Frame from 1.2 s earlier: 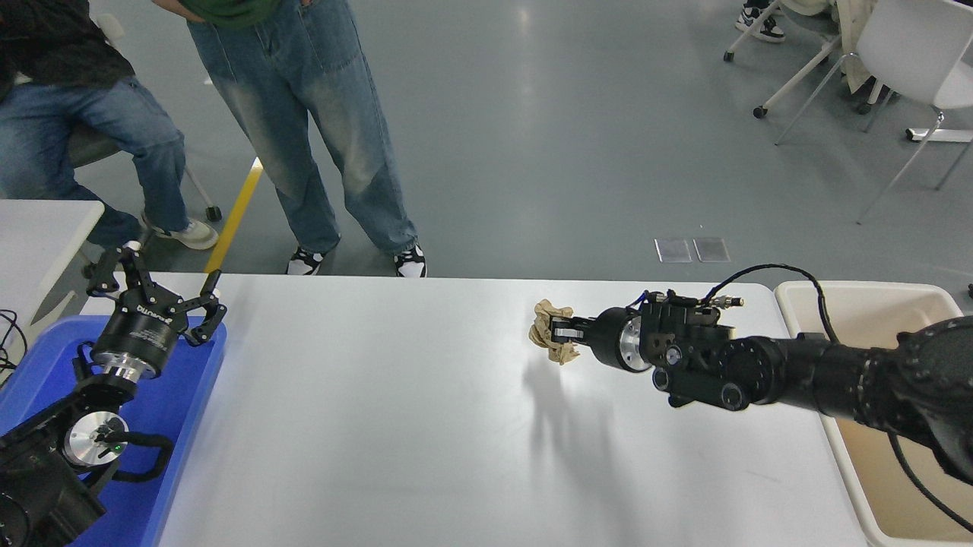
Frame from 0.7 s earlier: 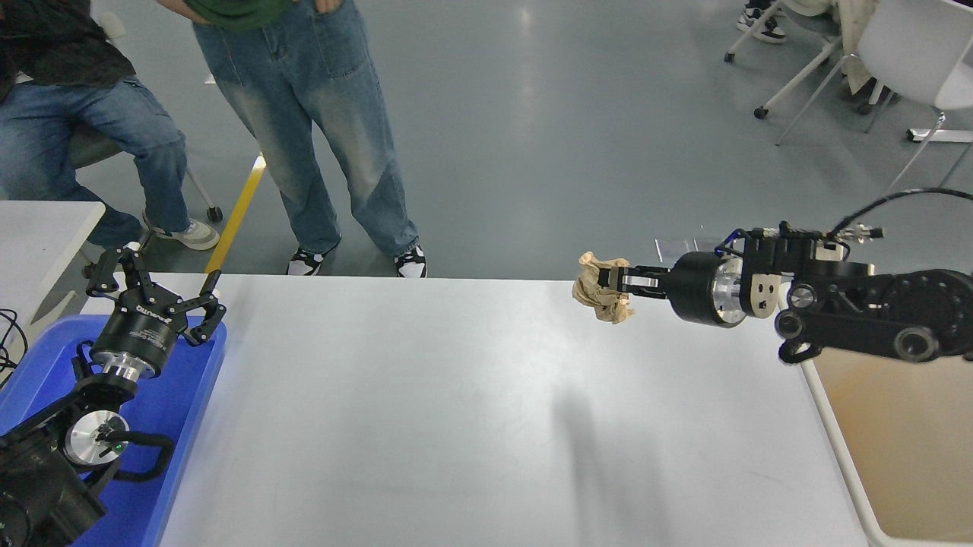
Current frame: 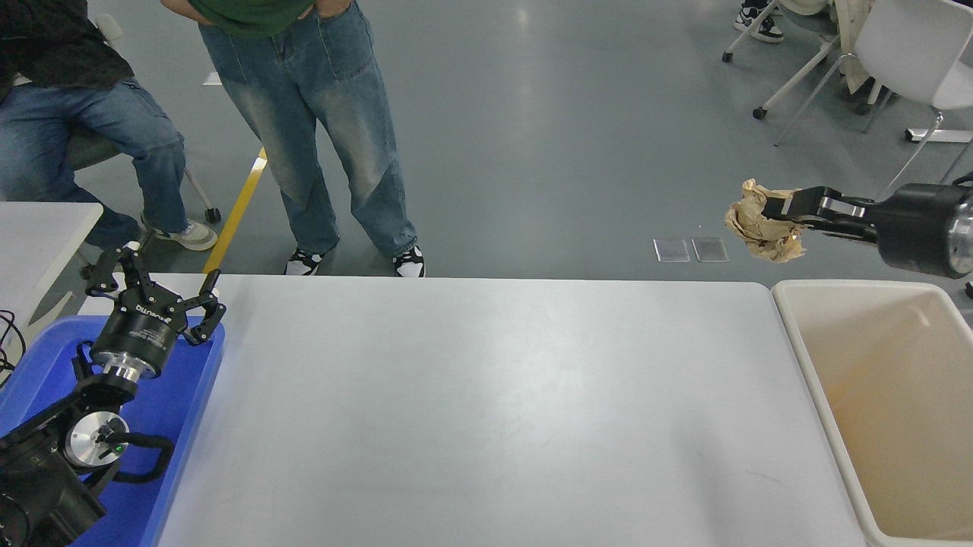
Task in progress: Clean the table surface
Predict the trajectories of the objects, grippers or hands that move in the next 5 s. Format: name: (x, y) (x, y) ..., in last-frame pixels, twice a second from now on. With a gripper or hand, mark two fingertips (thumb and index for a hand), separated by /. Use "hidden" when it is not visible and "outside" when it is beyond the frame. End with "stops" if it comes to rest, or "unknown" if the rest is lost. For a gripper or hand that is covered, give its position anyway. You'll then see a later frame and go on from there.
crumpled brown paper ball: (765, 222) (891, 263) (956, 336) (956, 370) (939, 391) hidden hidden hidden hidden hidden hidden
standing person's left hand (as seen in image): outside (215, 14)/(218, 23) (207, 43)/(204, 55) outside outside outside (230, 94)/(220, 103) (208, 71)/(202, 81) (199, 70)/(194, 79) (200, 72)/(194, 80) (214, 91)/(207, 100)
standing person's right hand (as seen in image): (316, 11)/(325, 18) outside (371, 52)/(382, 55) outside outside outside (284, 78)/(296, 87) (382, 76)/(393, 82) (388, 75)/(398, 82) (389, 81)/(398, 89) (370, 98)/(379, 107)
seated person's left hand (as seen in image): outside outside outside (35, 39)/(40, 50) (35, 120)/(36, 136) (35, 127)/(33, 141) (34, 133)/(24, 149) (33, 123)/(24, 141) stops
robot's right gripper: (767, 204)/(767, 204) (906, 253)/(906, 253) (970, 327)/(970, 327) (964, 364)/(964, 364) (942, 379)/(942, 379) (913, 366)/(971, 406) (919, 368)/outside (921, 363)/outside (884, 317)/(891, 371) (847, 233)/(799, 278) (806, 252)/(744, 282)

